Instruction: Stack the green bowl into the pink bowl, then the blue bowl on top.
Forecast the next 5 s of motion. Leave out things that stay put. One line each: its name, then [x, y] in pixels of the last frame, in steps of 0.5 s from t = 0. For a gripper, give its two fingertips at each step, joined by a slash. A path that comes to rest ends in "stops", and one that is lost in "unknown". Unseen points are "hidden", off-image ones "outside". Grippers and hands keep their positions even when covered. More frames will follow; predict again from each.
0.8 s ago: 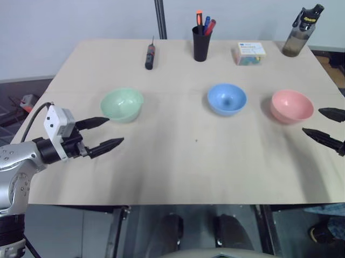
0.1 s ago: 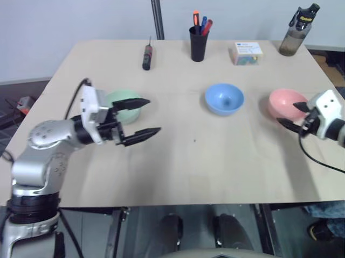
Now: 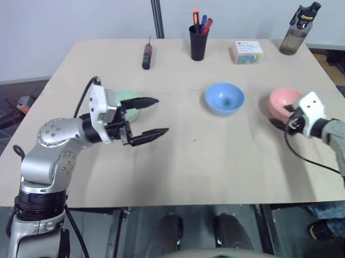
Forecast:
pink bowl: [288, 105] [295, 103] [212, 138] [210, 135] [210, 135] [210, 135] [210, 135] [211, 132] [210, 135] stops
green bowl: [121, 106] [121, 106] [121, 106] [122, 106] [133, 103] [144, 101] [196, 102] [210, 123] [210, 131] stops
blue bowl: [224, 99] [226, 99] [226, 99] [226, 99] [226, 99] [227, 99] [225, 98] [224, 98] [223, 98] [228, 97] [234, 81]
left gripper: [159, 101]/[169, 129] [158, 103]/[169, 131] [161, 97]/[172, 124] [134, 100]/[150, 123] [143, 106]/[154, 121] [151, 112]/[158, 119] [194, 119]/[197, 126] [205, 109]/[204, 133] [177, 105]/[185, 130] [163, 110]/[176, 133] [162, 105]/[176, 129]
right gripper: [284, 107]/[268, 119] [280, 111]/[273, 114] [208, 150]/[202, 157] [204, 121]/[196, 148] [215, 115]/[205, 142] [226, 109]/[213, 136] [253, 117]/[237, 141] [258, 115]/[242, 140] [245, 103]/[236, 127] [230, 108]/[228, 118] [235, 97]/[228, 104]

